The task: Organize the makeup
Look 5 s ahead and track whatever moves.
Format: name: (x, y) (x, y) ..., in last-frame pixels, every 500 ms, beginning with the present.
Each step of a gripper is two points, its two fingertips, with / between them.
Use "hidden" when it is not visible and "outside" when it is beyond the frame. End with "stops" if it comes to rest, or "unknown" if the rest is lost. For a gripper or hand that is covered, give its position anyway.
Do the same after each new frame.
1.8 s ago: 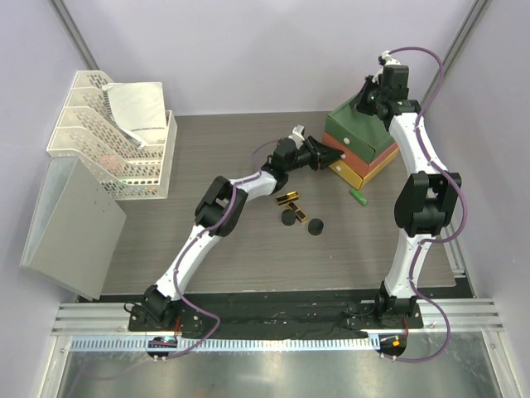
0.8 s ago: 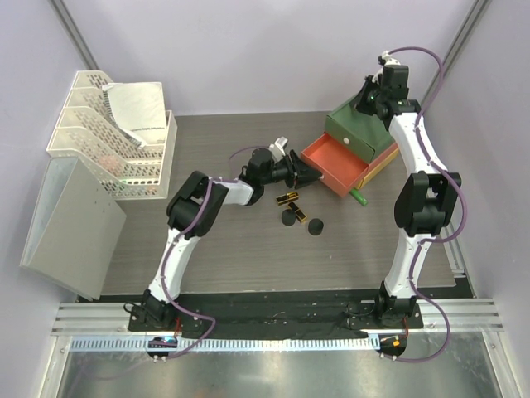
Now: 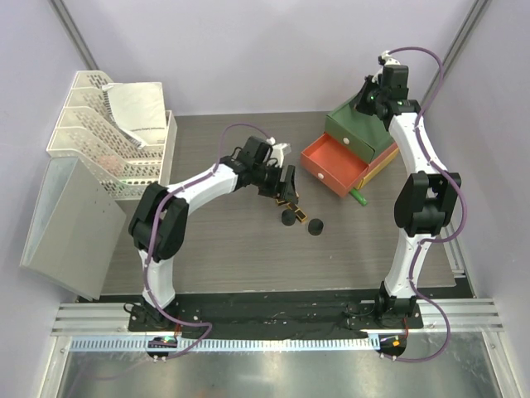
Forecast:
round black compact: (288, 217) (288, 217) (289, 217) (286, 212) hidden hidden hidden hidden (317, 163) stops
robot's left gripper: (283, 198)/(298, 202) (281, 212)/(297, 223) (285, 216)/(298, 226) (281, 217)/(289, 223) (308, 158)/(318, 164) (314, 145)/(324, 147) (314, 148)/(335, 153) (305, 162)/(324, 171) (310, 212)/(326, 227) (315, 224)/(328, 239) (317, 235)/(323, 243)

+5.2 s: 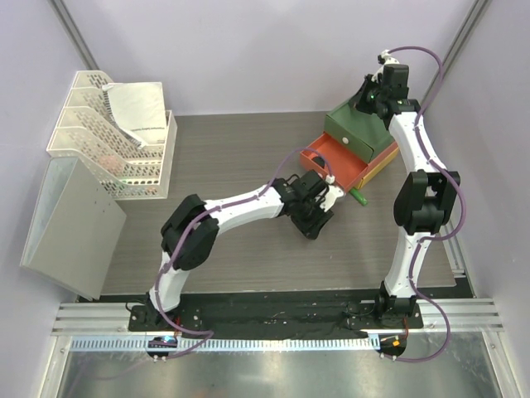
orange drawer: (340, 159) (340, 159) (340, 159) (340, 160) (340, 160) (341, 158) (354, 151) (365, 143) stops
robot's left gripper: (310, 229)/(316, 237) (328, 169)/(336, 175) (332, 160)/(341, 164) (332, 160)/(343, 165) (298, 168)/(298, 168) (310, 178)/(310, 178) (339, 161)/(339, 161) (354, 165)/(354, 165) (348, 159)/(348, 159) (330, 162)/(334, 158) (332, 174)/(337, 164)
robot's right gripper: (348, 109)/(348, 109) (348, 109)/(348, 109) (348, 109)/(348, 109) (348, 109)/(348, 109) (348, 109)/(348, 109) (349, 109)/(349, 109) (352, 110)/(352, 110) (353, 110)/(353, 110) (353, 109)/(353, 109) (357, 108)/(357, 108) (372, 115)/(372, 115)

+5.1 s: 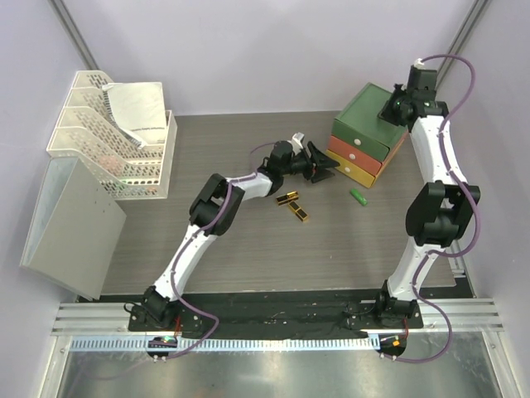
yellow drawer: (364, 156) (364, 156) (364, 156) (364, 156) (362, 158) (351, 169) (346, 174) stops
green tube: (359, 197) (359, 197) (359, 197) (359, 197) (359, 197) (353, 209) (345, 232) (340, 254) (337, 273) stops
robot's left gripper: (335, 173)/(339, 165) (340, 176)/(343, 169) (345, 174)/(348, 168) (346, 170)/(347, 167) (346, 170)/(346, 168) (332, 187)/(332, 184) (328, 189)/(331, 181) (320, 184)/(327, 175) (298, 208)/(315, 218) (288, 227)/(303, 241) (270, 185)/(290, 195)

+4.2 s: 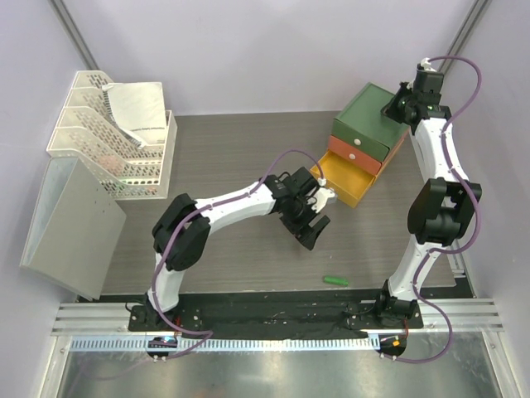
black and gold lipstick: hidden hidden (282, 201) (282, 200) (283, 196) (307, 162) (326, 164) (341, 175) stops
robot's left gripper: (298, 232)/(311, 246) (283, 212)/(300, 226) (273, 192)/(291, 202) (275, 202)/(285, 209) (278, 201)/(281, 203) (303, 168)/(306, 169) (325, 170)/(328, 170) (330, 162)/(343, 159) (300, 184)/(320, 189) (295, 205)/(312, 223) (289, 204)/(306, 222)

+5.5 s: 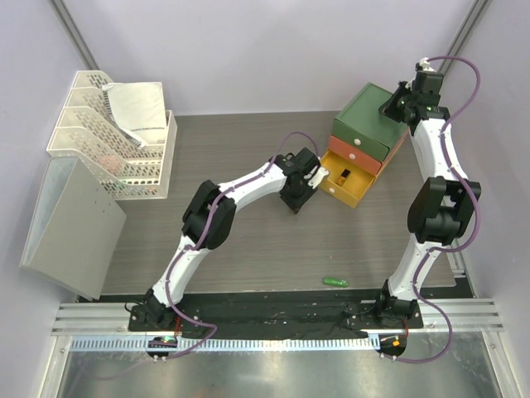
robot's left gripper: (294, 208)/(297, 212) (305, 193)/(309, 196) (334, 152)/(338, 153) (336, 162)/(345, 163) (332, 160)/(349, 164) (315, 169)/(333, 177) (293, 193)/(312, 206) (316, 233)/(324, 259) (318, 258)/(320, 285) (328, 263)/(328, 291) (334, 268)/(336, 293)
robot's right gripper: (379, 113)/(379, 113) (379, 113)/(379, 113) (379, 112)/(379, 112) (379, 112)/(379, 112) (379, 112)/(379, 112) (379, 111)/(379, 111) (380, 112)/(380, 112) (379, 114)/(379, 114) (378, 120)/(378, 120) (378, 125)/(378, 125) (378, 125)/(378, 125)

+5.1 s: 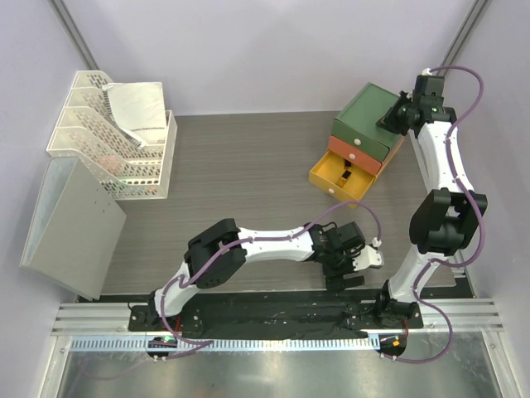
yellow drawer: (347, 173) (347, 173) (347, 173) (347, 173) (347, 173) (347, 173) (347, 173) (347, 173) (348, 172) (360, 159) (363, 156)
green tube: hidden (333, 274) (326, 251) (315, 202) (323, 169) (340, 161) hidden hidden hidden hidden hidden
robot's left gripper: (339, 268)/(341, 291) (343, 270)/(344, 276) (330, 255)/(331, 259) (324, 191)/(326, 193) (332, 139)/(334, 139) (334, 152)/(345, 149) (334, 156)/(335, 156) (319, 185)/(319, 185) (327, 189)/(327, 189) (346, 174)/(346, 174) (351, 170)/(351, 170)
robot's right gripper: (378, 125)/(378, 125) (378, 125)/(378, 125) (377, 125)/(377, 125) (373, 123)/(373, 123) (369, 118)/(369, 118) (366, 114)/(366, 114) (366, 114)/(366, 114) (364, 113)/(364, 113) stops

